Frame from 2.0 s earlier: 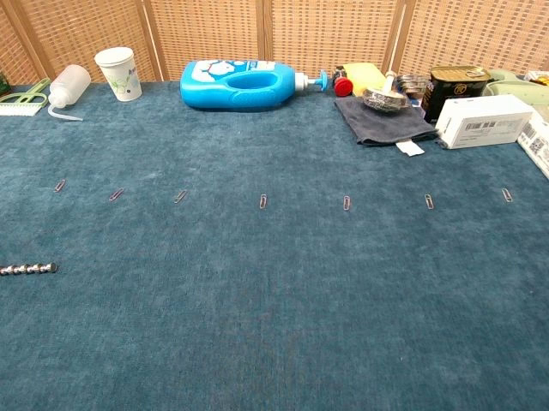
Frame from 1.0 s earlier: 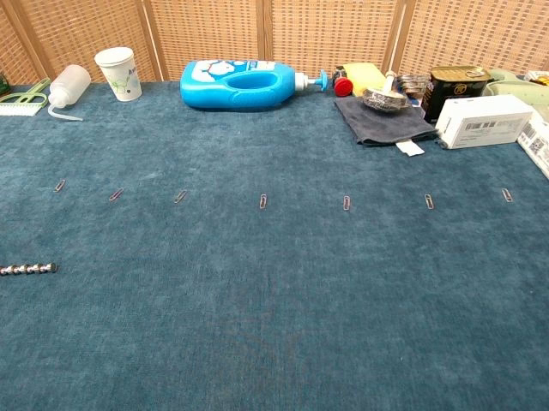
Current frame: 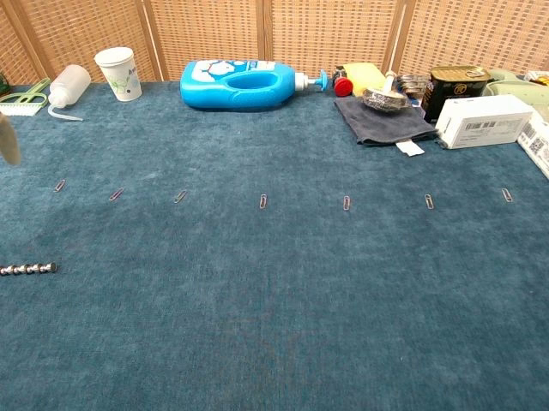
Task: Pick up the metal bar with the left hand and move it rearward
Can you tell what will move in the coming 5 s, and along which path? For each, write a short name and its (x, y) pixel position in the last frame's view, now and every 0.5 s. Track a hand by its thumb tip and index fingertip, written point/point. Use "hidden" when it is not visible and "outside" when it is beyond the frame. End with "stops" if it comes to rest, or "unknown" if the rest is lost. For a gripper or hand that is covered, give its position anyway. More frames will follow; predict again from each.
left robot hand: (0, 193)/(15, 162) (9, 229)/(34, 200) (9, 247)/(30, 225) (19, 266)/(42, 243) (37, 269)/(55, 249) (11, 273)/(29, 253) (2, 277)/(18, 259) (2, 278)/(14, 264) (3, 277)/(12, 265) (6, 276)/(11, 263) (4, 273)/(3, 259)

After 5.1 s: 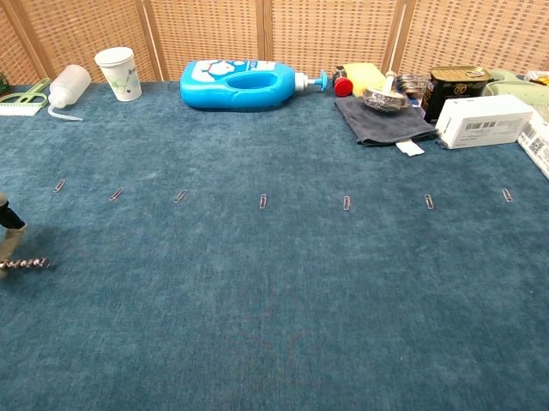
beaded metal bar: (18, 264) (11, 210) (24, 160) (19, 158) (20, 165) (26, 174) (42, 173) (64, 174) (87, 179) (97, 177) (119, 171)
pink paper clip: (59, 186) (59, 186) (59, 186) (59, 186) (59, 186) (58, 185) (70, 178) (92, 177) (115, 184) (124, 181) (146, 176)
pink paper clip: (116, 194) (116, 194) (116, 194) (116, 194) (116, 194) (116, 194) (116, 194) (116, 194) (116, 194) (121, 188) (144, 182)
left robot hand: (4, 272)/(2, 259) (0, 216)/(0, 204) (6, 164)/(2, 151) (2, 159)/(1, 147) (2, 164)/(1, 154) (7, 173)/(6, 164) (24, 174)/(23, 164) (48, 175)/(48, 165) (72, 179)/(72, 169) (82, 177)/(82, 167) (104, 172)/(104, 163)

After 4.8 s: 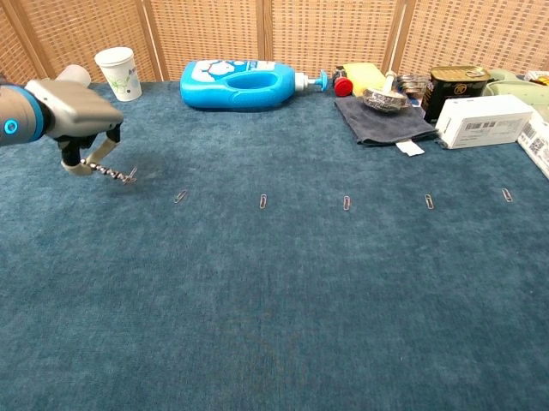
beaded metal bar: (105, 170) (141, 173) (157, 182) (160, 182) (112, 134) (111, 129) (109, 157) stops
pink paper clip: (131, 174) (167, 178) (182, 186) (184, 187) (138, 140) (138, 132) (135, 152) stops
pink paper clip: (130, 181) (165, 185) (180, 193) (182, 193) (139, 143) (138, 135) (134, 156) stops
pink paper clip: (180, 196) (180, 196) (181, 196) (183, 196) (140, 146) (138, 138) (133, 158) stops
left robot hand: (89, 171)/(89, 162) (125, 174)/(127, 164) (140, 180)/(142, 170) (143, 181)/(145, 170) (94, 136)/(95, 125) (93, 133)/(94, 122) (120, 135)/(139, 93) (54, 128)/(63, 74) outside outside outside

